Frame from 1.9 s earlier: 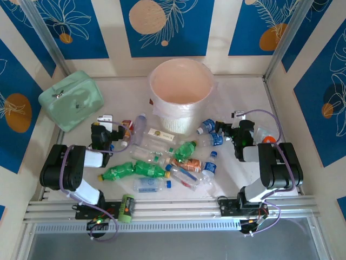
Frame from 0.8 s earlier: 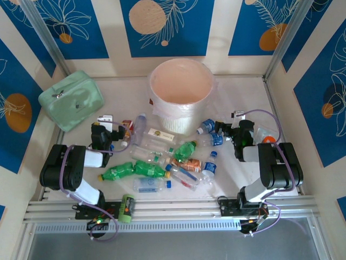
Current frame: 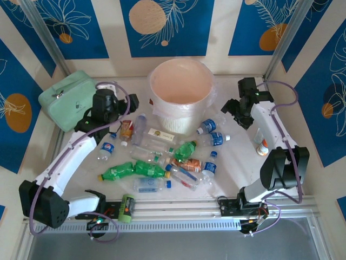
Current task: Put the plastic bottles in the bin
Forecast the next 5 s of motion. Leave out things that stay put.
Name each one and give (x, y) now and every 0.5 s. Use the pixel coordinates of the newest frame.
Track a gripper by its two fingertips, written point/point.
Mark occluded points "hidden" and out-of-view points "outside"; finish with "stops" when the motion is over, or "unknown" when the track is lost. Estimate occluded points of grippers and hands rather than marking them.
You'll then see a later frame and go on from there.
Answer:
clear water bottle with blue label and white cap: (211, 124) (211, 124) (211, 124) (212, 124) (215, 120) (226, 109) (225, 97) (204, 90) (196, 85) (187, 68) (181, 57)
robot's left gripper: (116, 102)/(133, 97) (118, 105)/(134, 100) (118, 106)/(135, 100) (117, 105)/(133, 99) (117, 106)/(133, 100) (118, 98)/(134, 92) (156, 93)/(169, 94) (182, 100)/(189, 106) (187, 103)/(191, 107) (179, 95)/(183, 97) (171, 78)/(176, 79)
robot's right gripper: (227, 113)/(242, 124) (221, 111)/(232, 122) (217, 112)/(228, 123) (215, 117)/(225, 126) (218, 116)/(226, 124) (236, 97)/(244, 107) (231, 82)/(239, 92) (210, 71)/(217, 80) (203, 71)/(210, 79) (209, 69)/(220, 82) (219, 79)/(231, 92)

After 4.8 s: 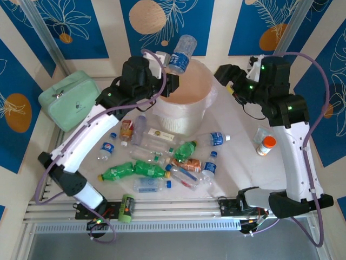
clear bottle with pink label: (139, 129) (139, 129) (139, 129) (139, 129) (139, 129) (139, 129) (139, 129) (138, 129) (137, 129) (133, 124) (126, 105)
robot's left gripper: (172, 76)/(178, 78) (169, 83)/(174, 84) (164, 86)/(178, 88) (136, 80)/(153, 80) (120, 112)/(130, 109) (132, 115)/(142, 112) (135, 116)/(145, 114) (135, 118)/(145, 116) (133, 123)/(142, 122) (131, 119)/(140, 119) (115, 93)/(124, 89)
robot's right gripper: (217, 74)/(229, 86) (221, 95)/(233, 107) (226, 98)/(238, 112) (226, 98)/(238, 112) (218, 106)/(231, 117) (207, 117)/(221, 127) (203, 115)/(217, 125) (202, 115)/(216, 124) (201, 112)/(215, 121) (199, 111)/(214, 119) (170, 106)/(185, 108)

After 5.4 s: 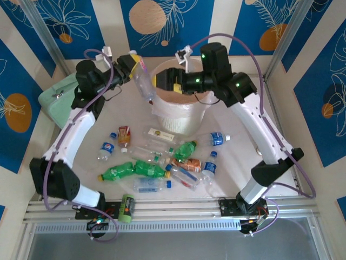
clear bottle with pink label: (142, 77) (142, 63) (143, 66) (145, 68) (146, 69) (161, 65) (184, 62) (181, 69) hidden hidden hidden
robot's left gripper: (136, 65)/(138, 59) (140, 49)/(137, 43) (141, 51)/(135, 46) (143, 55)/(138, 50) (146, 55)/(141, 49) (136, 64)/(137, 53) (118, 106)/(129, 96) (122, 127)/(131, 117) (132, 136)/(140, 124) (138, 135)/(146, 124) (143, 136)/(151, 124)
robot's right gripper: (154, 83)/(168, 86) (145, 72)/(159, 76) (141, 76)/(154, 80) (137, 75)/(146, 79) (138, 76)/(145, 79) (153, 71)/(161, 74) (177, 66)/(186, 70) (170, 75)/(185, 78) (167, 79)/(184, 81) (178, 106)/(196, 106) (182, 109)/(200, 109)

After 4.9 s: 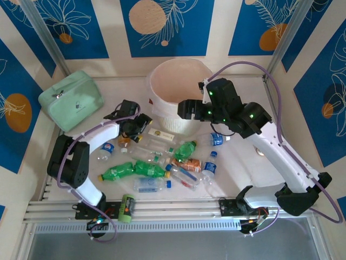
clear square bottle with cream label: (162, 135) (162, 135) (162, 135) (159, 134) (151, 125) (139, 107) (142, 73) (148, 73) (149, 73) (155, 72) (179, 67)
robot's left gripper: (142, 136)/(150, 124) (144, 138)/(152, 127) (147, 136)/(153, 127) (144, 134)/(150, 125) (134, 127)/(140, 118) (120, 103)/(122, 94) (125, 65)/(121, 59) (133, 64)/(127, 58) (135, 63)/(130, 58) (139, 68)/(131, 57) (122, 89)/(128, 78)
robot's right gripper: (181, 108)/(199, 109) (184, 110)/(202, 110) (185, 110)/(203, 111) (188, 110)/(206, 110) (184, 110)/(202, 110) (169, 98)/(183, 101) (160, 84)/(172, 94) (151, 73)/(161, 84) (150, 75)/(157, 82) (153, 76)/(161, 82) (180, 68)/(191, 72)

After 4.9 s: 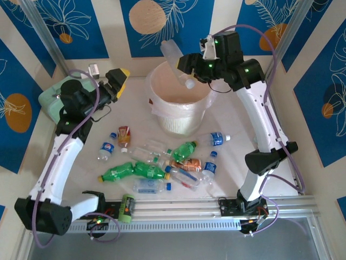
clear square bottle with cream label: (178, 64) (183, 85) (188, 103) (189, 105) stops
clear water bottle with blue label and white cap: (212, 139) (212, 139) (212, 139) (212, 139) (212, 139) (212, 139) (212, 140) (215, 138) (217, 129) (205, 119) (195, 113)
robot's left gripper: (124, 84)/(128, 72) (122, 106)/(130, 95) (117, 112)/(127, 102) (113, 126)/(123, 117) (117, 131)/(127, 123) (136, 130)/(146, 126) (141, 122)/(151, 119) (140, 122)/(151, 120) (145, 116)/(155, 113) (176, 120)/(185, 126) (188, 120)/(192, 126)
robot's right gripper: (178, 67)/(187, 72) (183, 74)/(195, 76) (183, 72)/(200, 73) (199, 98)/(218, 99) (214, 129)/(230, 138) (216, 130)/(229, 142) (214, 133)/(224, 146) (218, 135)/(225, 145) (227, 119)/(234, 130) (206, 104)/(217, 110) (194, 95)/(204, 100)

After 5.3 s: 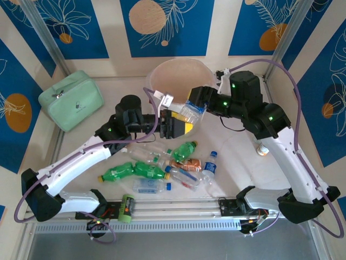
clear water bottle with blue label and white cap: (192, 110) (190, 108) (182, 96) (177, 85) (177, 83) (177, 83) (183, 71) (190, 84) (189, 102) hidden hidden
robot's left gripper: (188, 121)/(192, 126) (188, 120)/(191, 124) (183, 112)/(185, 111) (182, 101)/(178, 99) (183, 99)/(178, 97) (186, 100)/(179, 97) (154, 102)/(162, 100) (125, 112)/(142, 108) (113, 127)/(130, 119) (103, 138)/(120, 127) (107, 147)/(121, 137)
robot's right gripper: (190, 95)/(200, 100) (187, 94)/(197, 97) (193, 81)/(205, 91) (181, 74)/(188, 82) (174, 75)/(180, 81) (175, 75)/(180, 80) (181, 64)/(189, 70) (186, 74)/(197, 78) (187, 76)/(204, 81) (175, 78)/(194, 79) (189, 131)/(208, 130)

